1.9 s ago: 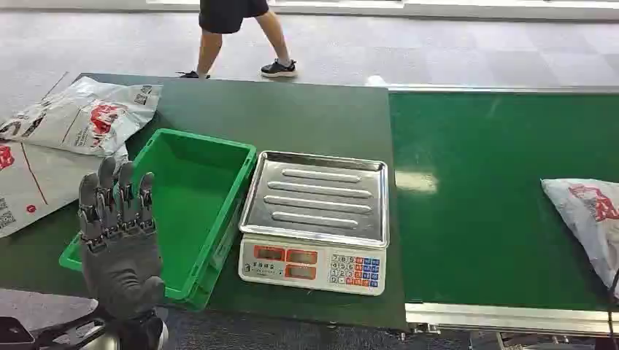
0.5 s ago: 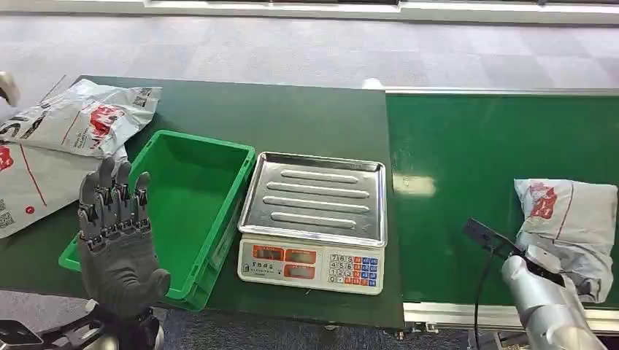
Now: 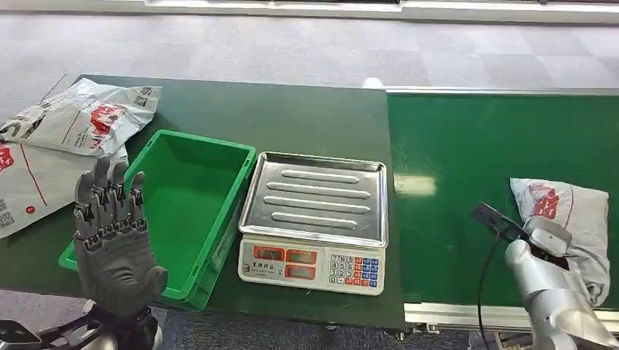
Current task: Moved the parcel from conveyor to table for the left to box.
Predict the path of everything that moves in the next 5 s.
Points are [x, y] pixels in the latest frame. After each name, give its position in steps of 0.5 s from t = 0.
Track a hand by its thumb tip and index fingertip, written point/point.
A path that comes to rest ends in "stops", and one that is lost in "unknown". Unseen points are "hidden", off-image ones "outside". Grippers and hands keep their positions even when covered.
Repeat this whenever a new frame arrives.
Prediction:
grey parcel with red logo: [563, 235] [556, 211] [550, 188] [544, 164] [403, 156] [346, 159] [325, 163] [306, 167] [296, 172] stops
left robot hand: [161, 272]/[140, 173] [159, 267]/[138, 171] [156, 262]/[136, 169] [153, 257]/[133, 167] [166, 251]/[151, 158] [171, 246]/[158, 156] [172, 244]/[158, 155] [171, 242]/[156, 154] [208, 219]/[168, 148] [293, 203]/[319, 159] [306, 210]/[329, 183]
right robot hand: [553, 249]/[576, 251] [559, 209]/[580, 205] [565, 168]/[583, 158] [571, 127]/[586, 111] [370, 137]/[365, 130] [301, 150]/[289, 147] [285, 154]/[272, 143] [272, 156]/[260, 136] [280, 153]/[296, 87] [341, 143]/[375, 51] [346, 137]/[381, 46]

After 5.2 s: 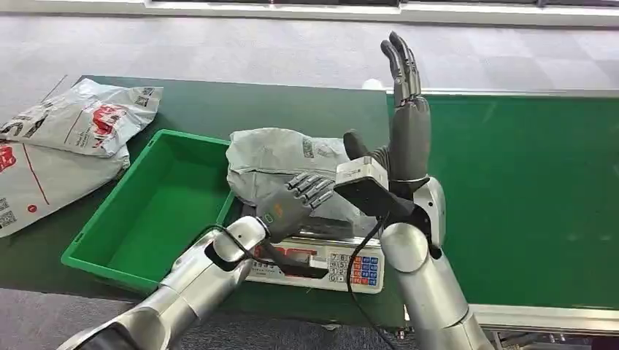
grey parcel with red logo: [297, 174] [285, 179] [286, 177] [287, 177] [288, 177] [286, 177] [286, 178] [285, 177] [250, 136] [172, 101] [145, 133]
white parcel with black lettering: hidden hidden [617, 162] [616, 172] [615, 179] [614, 187] [613, 192] [610, 198] [607, 202] [603, 205] [599, 206]
left robot hand: [311, 213]/[333, 192] [304, 212]/[313, 203] [274, 182]/[283, 166] [83, 70]/[94, 58] [152, 99]/[144, 59] [277, 180]/[297, 156] [281, 187]/[303, 167] [287, 185]/[297, 174] [262, 130]/[269, 113] [190, 85]/[188, 57] [161, 111]/[139, 59]
right robot hand: [348, 134]/[383, 44] [351, 140]/[389, 50] [367, 146]/[409, 57] [375, 160]/[419, 75] [365, 154]/[405, 64] [352, 131]/[389, 36] [353, 127]/[390, 37] [355, 128]/[394, 40] [357, 140]/[398, 51] [359, 145]/[399, 55] [357, 145]/[395, 54]

